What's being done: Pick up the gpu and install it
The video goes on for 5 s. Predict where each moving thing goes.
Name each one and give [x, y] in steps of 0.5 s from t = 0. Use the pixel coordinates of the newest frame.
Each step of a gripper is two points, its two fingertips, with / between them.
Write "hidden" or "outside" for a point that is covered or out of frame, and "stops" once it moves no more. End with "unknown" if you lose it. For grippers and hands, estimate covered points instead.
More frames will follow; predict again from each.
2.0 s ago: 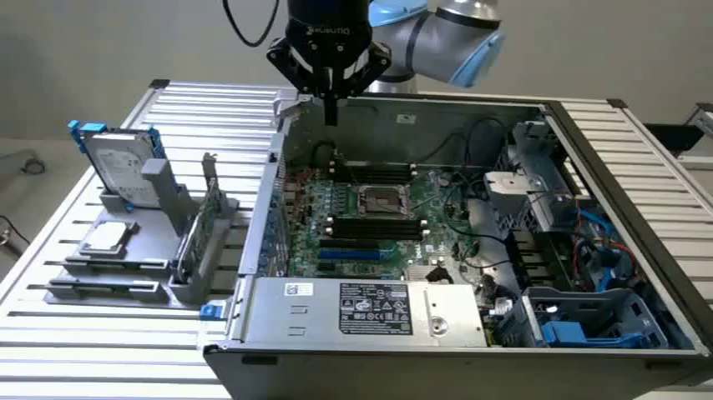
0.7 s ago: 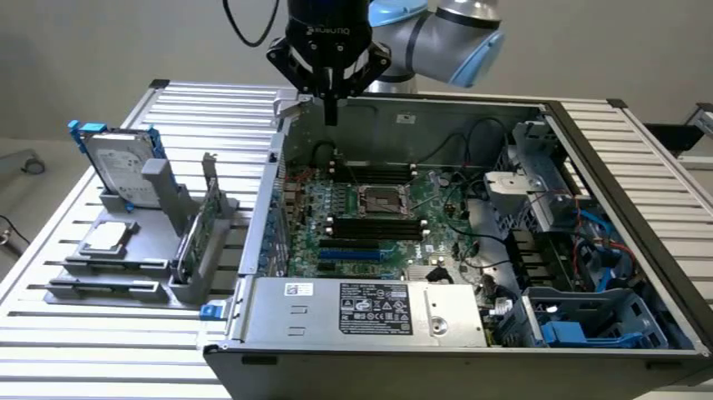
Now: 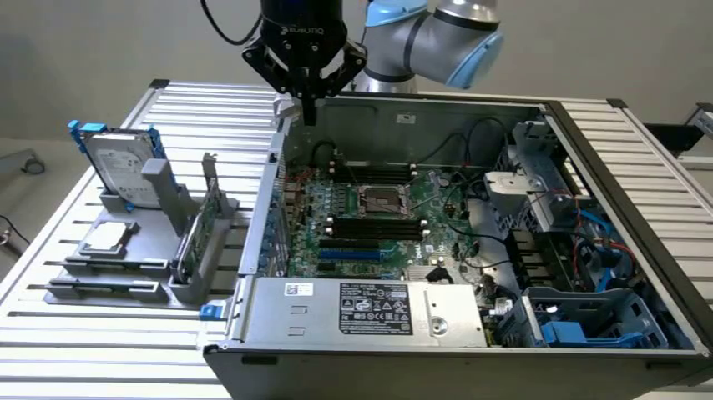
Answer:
gripper: [309, 121]/[309, 121] [290, 122]/[289, 122] [271, 125]/[270, 125] [252, 127]/[251, 127] [233, 130]/[232, 130] [214, 133]/[214, 133] [195, 136]/[195, 135] [181, 138]/[181, 138] [179, 141]/[179, 140] stops

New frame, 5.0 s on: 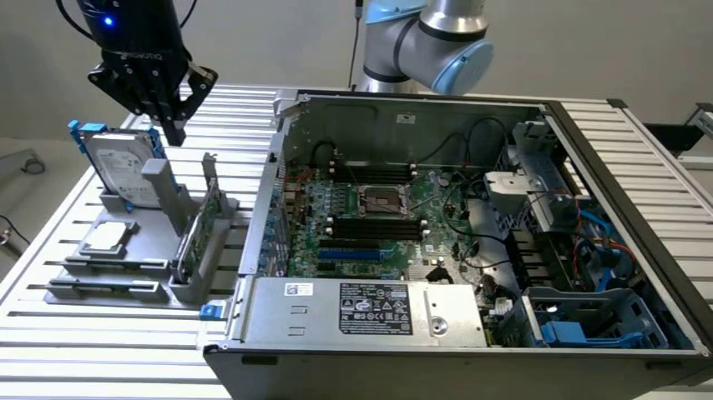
gripper: [178, 143]/[177, 143] [178, 143]/[177, 143] [178, 143]/[177, 143] [181, 143]/[175, 143] [187, 145]/[169, 144] [190, 152]/[168, 151] [191, 161]/[169, 160] [191, 169]/[169, 168] [191, 177]/[169, 176] [191, 185]/[170, 184] [191, 193]/[170, 192]

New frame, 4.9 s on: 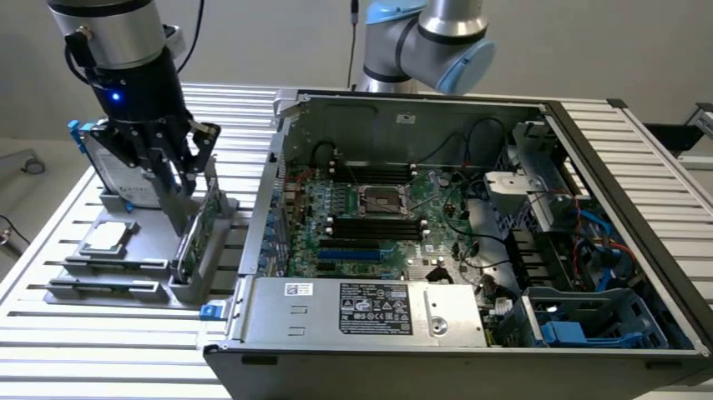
gripper: [191, 192]/[170, 190] [192, 200]/[171, 199] [193, 208]/[172, 207] [194, 214]/[173, 213] [196, 219]/[175, 218] [199, 224]/[179, 223] [202, 228]/[181, 227] stops

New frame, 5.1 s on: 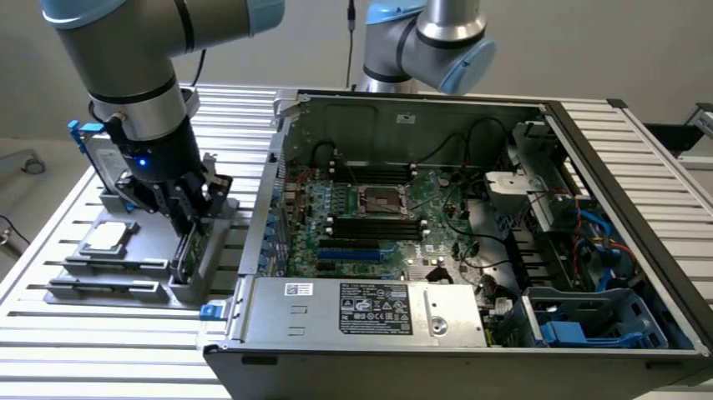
graphics card: [197, 231] [196, 231] [196, 231] [196, 231] [196, 231] [195, 229] [193, 225] [189, 215] [186, 204] [184, 192] [182, 181]
gripper: [205, 231]/[185, 230] [202, 231]/[189, 230] [201, 231]/[189, 230] [201, 231]/[189, 230] [201, 231]/[189, 230] [200, 228]/[188, 228] [198, 222]/[185, 221] [194, 212]/[180, 211] [188, 200]/[175, 199] [183, 187]/[169, 186] [180, 174]/[165, 173]

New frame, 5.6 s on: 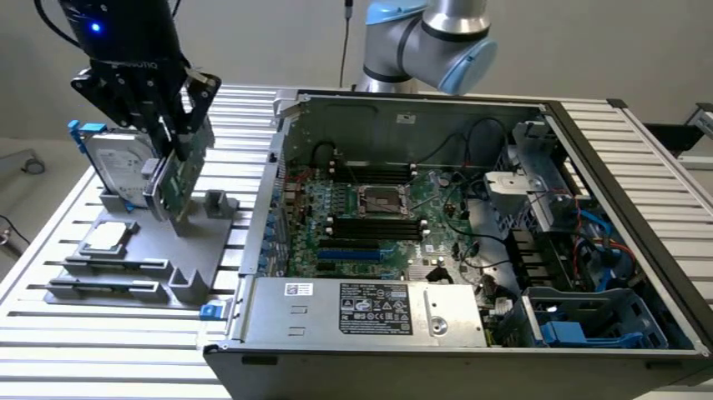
graphics card: [179, 167] [195, 161] [211, 156] [226, 151] [242, 146] [261, 146] [281, 148] [304, 152] [326, 156] [348, 160] [368, 164]
gripper: [184, 156]/[169, 155] [192, 140]/[176, 139] [207, 127]/[190, 126] [228, 125]/[211, 124] [249, 125]/[233, 124] [271, 125]/[255, 124] [293, 126]/[277, 125] [315, 131]/[299, 130] [336, 136]/[321, 135] [356, 141]/[341, 140] [375, 145]/[360, 144]

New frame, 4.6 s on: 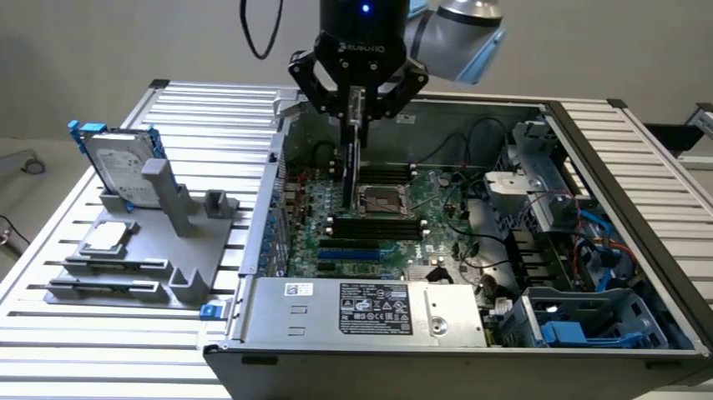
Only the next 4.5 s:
graphics card: [352, 161] [372, 164] [390, 166] [398, 166] [404, 167] stops
gripper: [360, 142]/[345, 141] [378, 145]/[364, 144] [394, 148]/[380, 147] [405, 150]/[391, 149] stops

